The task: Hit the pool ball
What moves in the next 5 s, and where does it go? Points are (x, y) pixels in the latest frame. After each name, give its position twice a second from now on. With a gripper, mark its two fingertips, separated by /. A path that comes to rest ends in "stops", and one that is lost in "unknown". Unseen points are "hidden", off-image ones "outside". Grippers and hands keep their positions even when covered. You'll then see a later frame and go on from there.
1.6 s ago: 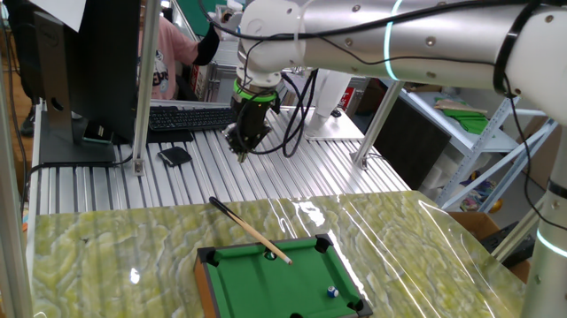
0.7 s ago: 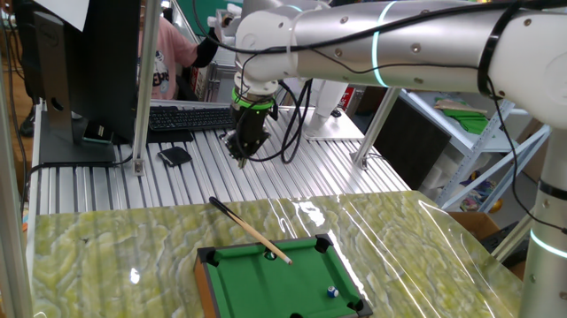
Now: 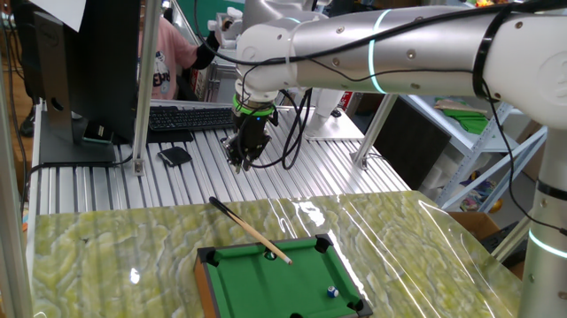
gripper: (237, 172)/(241, 171) (237, 172)/(241, 170) (237, 172)/(241, 170) (237, 172)/(241, 171) (236, 173)/(242, 171) (228, 183)/(242, 179) (227, 188)/(247, 182) (226, 191)/(246, 185) (229, 192)/(248, 186) stops

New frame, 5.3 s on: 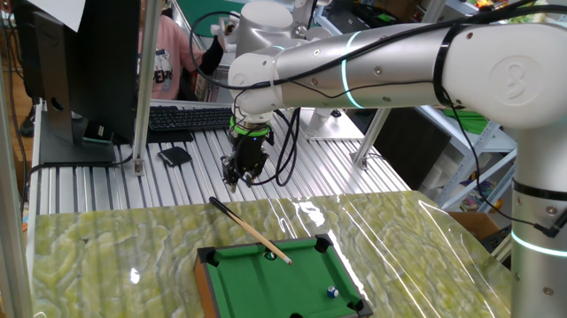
gripper: (233, 191)/(246, 187) (232, 191)/(245, 187) (232, 190)/(246, 187) (232, 190)/(246, 187) (233, 191)/(246, 187) (232, 190)/(246, 187) (232, 191)/(246, 187) (233, 191)/(245, 187) (225, 192)/(238, 189) (224, 197)/(237, 193) (220, 200)/(233, 196)

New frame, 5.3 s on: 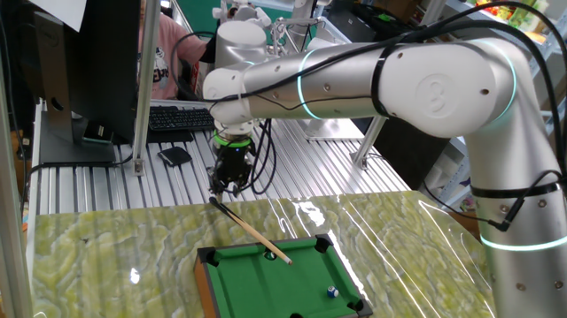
gripper: (220, 202)/(233, 198) (220, 206)/(233, 202) (218, 207)/(231, 203) (222, 210)/(228, 208) (223, 211)/(230, 209) (219, 213)/(231, 209) (219, 214)/(231, 210) (222, 213)/(227, 212) (225, 212)/(230, 211) (228, 210)/(233, 208) (227, 203)/(232, 202)

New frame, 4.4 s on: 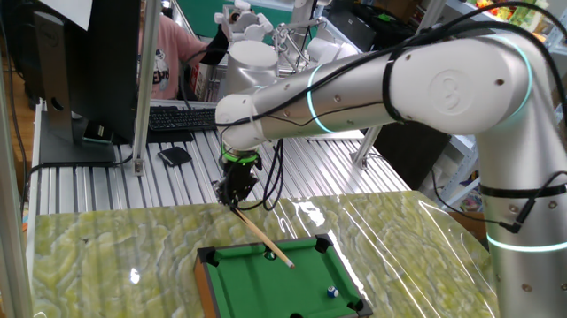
wooden pool cue with black handle: (257, 231) (259, 227) (262, 223) (268, 225) (270, 228) (271, 227) (275, 224) (279, 222) (282, 222) stops
gripper: (228, 211)/(233, 209) (226, 204)/(232, 203) (230, 199)/(235, 197) (236, 199)/(241, 198) (234, 199)/(239, 197) (235, 197)/(240, 195) (241, 191)/(246, 190) (245, 190)/(250, 189) stops

